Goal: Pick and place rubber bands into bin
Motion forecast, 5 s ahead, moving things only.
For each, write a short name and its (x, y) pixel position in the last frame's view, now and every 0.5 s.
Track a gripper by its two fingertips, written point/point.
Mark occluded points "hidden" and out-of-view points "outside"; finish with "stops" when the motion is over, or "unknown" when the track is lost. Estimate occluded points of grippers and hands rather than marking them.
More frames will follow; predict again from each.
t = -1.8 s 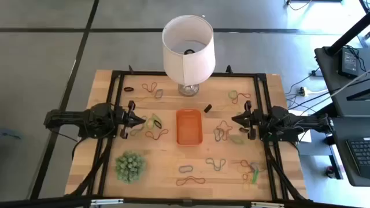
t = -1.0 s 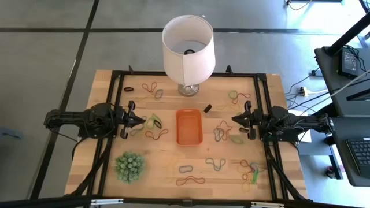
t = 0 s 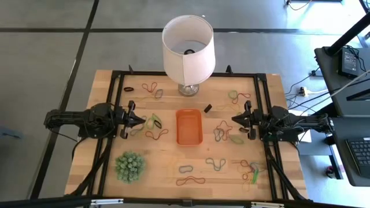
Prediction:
thin yellow rubber band: (228, 108) (228, 108) (228, 108) (228, 108) (228, 108) (228, 108) (228, 108) (228, 108) (227, 108) (225, 107) (220, 107)
robot's right gripper: (232, 120)/(232, 118) (232, 120)/(232, 118) (232, 120)/(232, 118) (232, 114)/(232, 114) (226, 101)/(226, 101) (224, 102)/(224, 102) (229, 105)/(230, 104) (227, 106)/(230, 102) (229, 106)/(229, 106) (231, 105)/(231, 105) (220, 102)/(220, 102)

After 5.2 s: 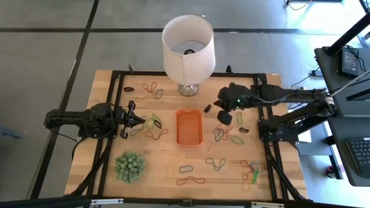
thin yellow rubber band: (213, 109) (195, 121) (186, 128) stops
robot's left gripper: (146, 122)/(146, 122) (146, 122)/(146, 122) (146, 122)/(146, 122) (146, 122)/(146, 122) (146, 120)/(146, 120) (147, 114)/(147, 114) (149, 108)/(149, 108) (156, 100)/(156, 100) (154, 106)/(154, 106) (152, 112)/(152, 114) (153, 111)/(153, 115)
robot's right gripper: (213, 105)/(213, 105) (196, 121)/(196, 121) (188, 127)/(188, 126) (189, 128)/(189, 123) (204, 121)/(204, 120) (219, 127)/(219, 127) stops

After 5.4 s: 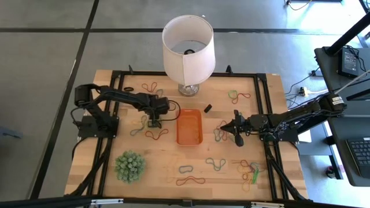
wide green rubber band: (157, 118) hidden hidden hidden hidden hidden hidden hidden (193, 127) stops
robot's left gripper: (157, 114)/(157, 117) (159, 115)/(159, 115) (163, 113)/(163, 113) (181, 112)/(181, 112) (192, 123)/(192, 123) (190, 125)/(190, 125) (187, 124)/(188, 127) (189, 122)/(189, 127) (186, 121)/(187, 125) (181, 120)/(181, 120) (167, 114)/(167, 114)

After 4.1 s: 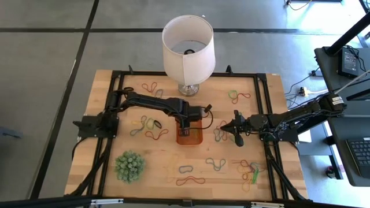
robot's left gripper: (186, 120)/(186, 123) (180, 120)/(180, 120) (165, 114)/(165, 114) (160, 116)/(160, 116) (158, 114)/(158, 114) (157, 112)/(157, 112) stops
robot's right gripper: (221, 129)/(221, 128) (221, 129)/(221, 129) (220, 125)/(220, 124) (222, 116)/(222, 115) (233, 115)/(233, 115) (237, 120)/(238, 119) (231, 123)/(233, 122) (230, 127)/(233, 124) (227, 126)/(228, 125) (227, 128)/(230, 125) (230, 130)/(231, 129)

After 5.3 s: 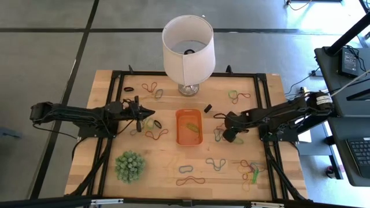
robot's right gripper: (230, 131)/(230, 131) (225, 128)/(225, 128) (218, 128)/(219, 124) (219, 129)/(219, 127) (225, 126)/(225, 126) (220, 117)/(220, 117) (201, 108)/(201, 107) (186, 116)/(186, 116) (187, 125)/(187, 125) (188, 129)/(188, 128) (188, 130)/(188, 129)

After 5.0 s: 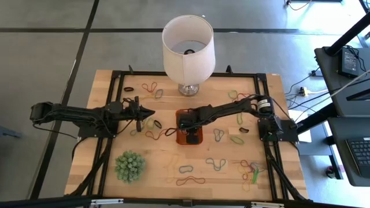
robot's left gripper: (155, 112)/(155, 112) (155, 112)/(155, 112) (155, 111)/(155, 111) (155, 111)/(155, 111) (156, 107)/(156, 107) (157, 108)/(157, 108) (154, 109)/(155, 111) (146, 110)/(148, 112) (141, 114)/(143, 116) stops
robot's right gripper: (188, 130)/(188, 129) (190, 130)/(190, 126) (192, 125)/(192, 122) (209, 119)/(209, 119) (220, 124)/(220, 124) stops

